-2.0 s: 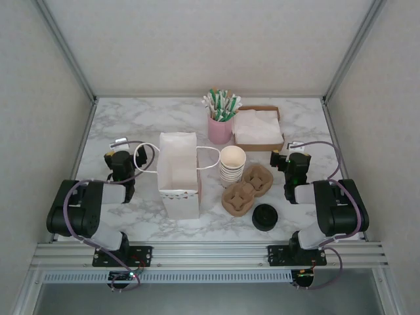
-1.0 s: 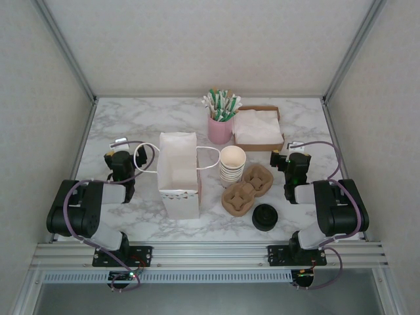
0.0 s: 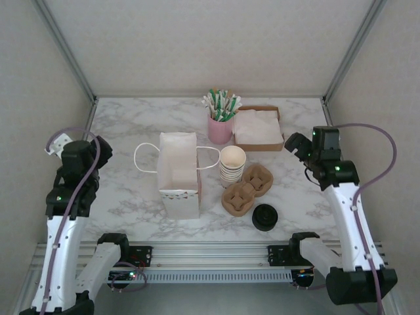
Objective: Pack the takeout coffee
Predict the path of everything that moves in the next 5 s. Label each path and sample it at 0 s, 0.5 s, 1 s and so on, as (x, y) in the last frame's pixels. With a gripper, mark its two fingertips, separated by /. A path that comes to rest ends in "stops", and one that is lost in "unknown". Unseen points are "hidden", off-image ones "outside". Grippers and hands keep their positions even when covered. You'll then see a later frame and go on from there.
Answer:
paper coffee cup: (232, 161) (232, 161) (232, 161) (232, 161) (232, 161) (232, 161) (231, 156) (231, 153) (240, 159) (248, 165) (242, 193)
robot's left gripper: (73, 160)/(96, 141) (115, 137)/(129, 127) (161, 140)/(177, 138) (165, 143)/(181, 143) (164, 144)/(180, 143) (164, 144)/(180, 144) (165, 145)/(181, 145) (165, 145)/(181, 145) (156, 143)/(172, 141) (130, 143)/(145, 139) (110, 151)/(124, 145)
robot's right gripper: (294, 142)/(314, 159) (270, 146)/(283, 158) (246, 152)/(258, 157) (242, 155)/(252, 159) (243, 156)/(250, 159) (244, 156)/(249, 158) (245, 158)/(246, 158) (243, 147)/(244, 147) (249, 137)/(250, 137) (266, 153)/(267, 153) (259, 187)/(259, 188)

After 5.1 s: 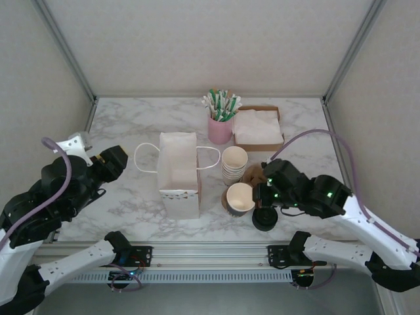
paper coffee cup: (240, 199) (219, 212) (222, 208) (224, 206) (223, 206) (222, 207) (230, 209) stops
brown pulp cup carrier: (247, 189) (247, 189) (251, 187) (254, 185) (256, 183) (259, 182) stops
brown pulp cup carrier: (247, 190) (247, 190) (251, 188) (254, 186) (256, 185) (259, 183) stops
robot's left gripper: (107, 153)/(122, 147) (102, 166)/(116, 160) (102, 171)/(115, 163) (100, 171)/(114, 164) (100, 171)/(114, 164) (102, 172)/(115, 165) (102, 172)/(115, 165) (101, 172)/(115, 164) (102, 173)/(117, 164) (105, 175)/(121, 166) (105, 176)/(121, 166)
robot's right gripper: (254, 194)/(255, 194) (233, 206)/(233, 206) (238, 203)/(238, 203) (242, 199)/(242, 199) (238, 200)/(238, 200) (233, 202)/(234, 202) (237, 204)/(242, 204) (243, 196)/(262, 195) (264, 204)/(285, 204) (262, 210)/(284, 212) (255, 213)/(275, 214)

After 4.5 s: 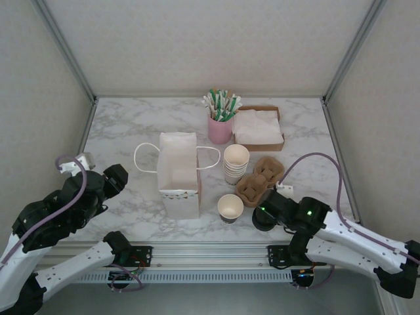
black cup lid: (265, 215) (264, 215) (262, 215) (262, 215) (263, 215) (264, 213) (266, 207) (262, 199) (242, 202) (230, 207) (228, 206)
robot's right gripper: (263, 210)/(284, 212) (255, 213)/(275, 214) (256, 214)/(276, 215) (256, 214)/(276, 215) (256, 214)/(277, 215) (258, 214)/(276, 215) (260, 209)/(280, 210) (257, 193)/(277, 192) (234, 208)/(251, 199) (225, 209)/(242, 199) (222, 208)/(239, 198)

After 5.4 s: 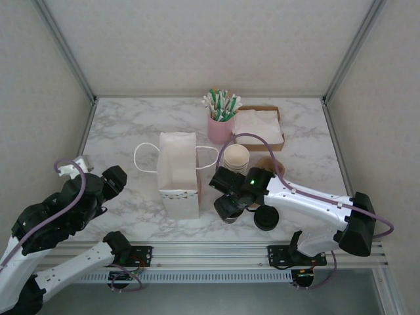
black cup lid: (228, 207) (228, 208) (228, 208) (228, 208) (228, 208) (230, 210) (232, 212) stops
robot's right gripper: (223, 209)/(240, 199) (223, 211)/(240, 201) (223, 210)/(240, 200) (224, 209)/(240, 201) (225, 210)/(240, 202) (225, 210)/(240, 201) (230, 216)/(244, 205) (229, 218)/(246, 205) (235, 207)/(257, 205) (229, 208)/(251, 213) (225, 207)/(247, 212)

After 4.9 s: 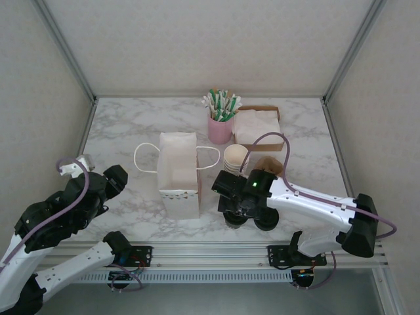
stack of black lids: (266, 218) (266, 218) (266, 218) (266, 218) (266, 218) (266, 218) (266, 218) (266, 218) (266, 218) (268, 219) (275, 221)
robot's right gripper: (226, 207)/(248, 212) (225, 208)/(247, 212) (227, 209)/(246, 212) (227, 210)/(246, 212) (224, 208)/(245, 208) (224, 206)/(247, 206) (234, 195)/(254, 195) (264, 193)/(276, 198) (259, 194)/(271, 200) (268, 191)/(277, 194) (272, 184)/(282, 187)

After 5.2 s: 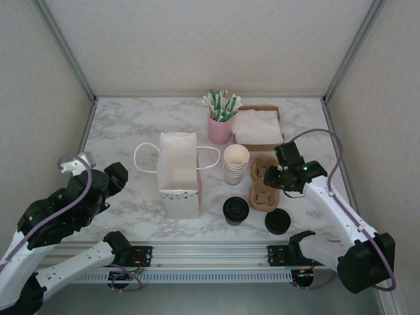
brown pulp cup carrier: (264, 183) (264, 183) (264, 183) (264, 183) (264, 183) (265, 182) (267, 179) (271, 173) (270, 163) (268, 153) (268, 146)
robot's left gripper: (105, 174)/(120, 165) (105, 174)/(120, 165) (105, 173)/(121, 164) (105, 173)/(121, 164) (106, 173)/(121, 164) (106, 173)/(121, 164) (106, 173)/(122, 164) (103, 164)/(118, 156) (80, 165)/(88, 159) (105, 182)/(112, 177) (135, 198)/(141, 192)
robot's right gripper: (269, 179)/(278, 182) (263, 177)/(273, 178) (260, 180)/(272, 180) (260, 181)/(271, 181) (260, 181)/(271, 180) (261, 180)/(271, 180) (263, 179)/(272, 179) (269, 173)/(280, 174) (277, 162)/(288, 163) (275, 151)/(286, 153) (257, 142)/(268, 143)

